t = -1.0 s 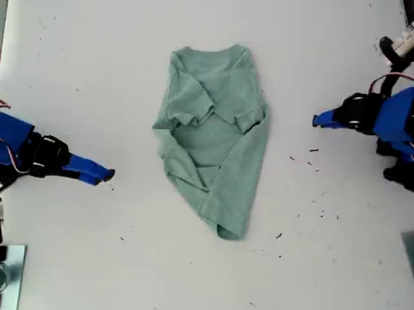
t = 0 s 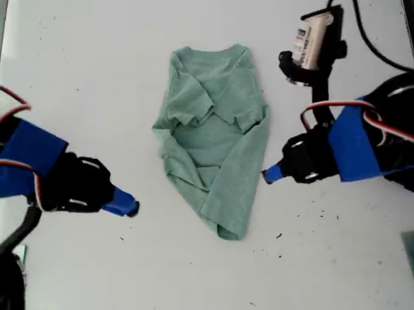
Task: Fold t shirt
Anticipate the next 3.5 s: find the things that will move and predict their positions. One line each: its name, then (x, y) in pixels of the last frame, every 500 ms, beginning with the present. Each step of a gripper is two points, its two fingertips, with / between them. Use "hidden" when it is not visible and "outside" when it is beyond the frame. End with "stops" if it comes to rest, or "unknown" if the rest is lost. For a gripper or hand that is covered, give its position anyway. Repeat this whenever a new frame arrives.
green t-shirt: (213, 137) (213, 137) (213, 137) (215, 138) (216, 142) (216, 146) (216, 136) (216, 134)
robot's left gripper: (135, 212)/(133, 212) (182, 220)/(163, 213) (195, 205)/(177, 202) (202, 207)/(202, 207) (209, 218)/(209, 218) (206, 226)/(206, 226) (215, 120)/(207, 121) (159, 92)/(144, 98)
robot's right gripper: (281, 169)/(274, 171) (267, 180)/(240, 191) (254, 193)/(233, 204) (246, 203)/(243, 205) (244, 216)/(241, 219) (244, 213)/(242, 216) (241, 96)/(225, 100) (320, 59)/(308, 57)

